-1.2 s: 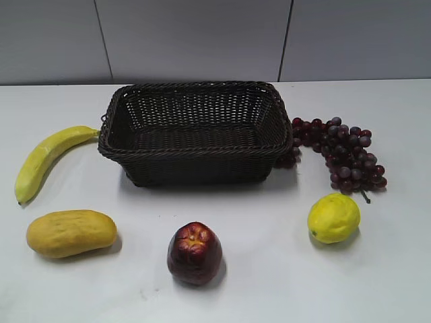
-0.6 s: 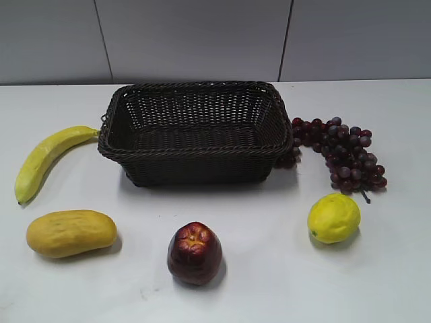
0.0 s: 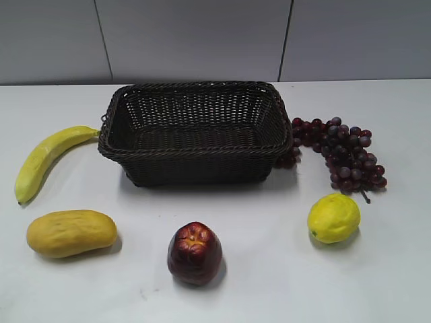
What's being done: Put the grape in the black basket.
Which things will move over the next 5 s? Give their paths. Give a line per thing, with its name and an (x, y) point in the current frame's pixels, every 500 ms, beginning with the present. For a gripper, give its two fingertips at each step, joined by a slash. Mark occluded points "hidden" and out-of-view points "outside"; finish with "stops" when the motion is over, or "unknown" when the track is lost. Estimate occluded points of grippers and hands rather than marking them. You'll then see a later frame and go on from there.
bunch of dark red grapes: (339, 151) (339, 151) (339, 151) (339, 151) (339, 151) (341, 150) (321, 129) (277, 93) (233, 57) (216, 100) (207, 119)
robot's right gripper: outside outside (375, 106)/(418, 102) (337, 130)/(373, 126) (329, 149)/(362, 145) (336, 151)/(352, 149) (351, 100)/(368, 99) outside (223, 38)/(240, 30) (206, 102)/(219, 93) (197, 105)/(225, 87)

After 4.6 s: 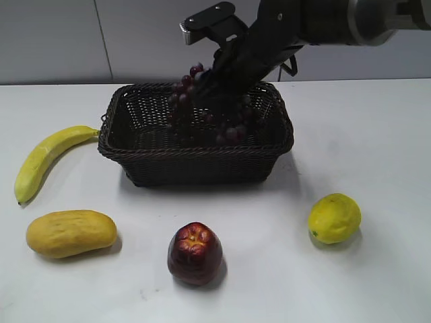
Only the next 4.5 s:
bunch of dark red grapes: (213, 112) (205, 121) stops
robot's right gripper: (205, 102)/(219, 94) (199, 89)/(229, 71) (322, 17)/(360, 11) (414, 43)/outside outside outside stops

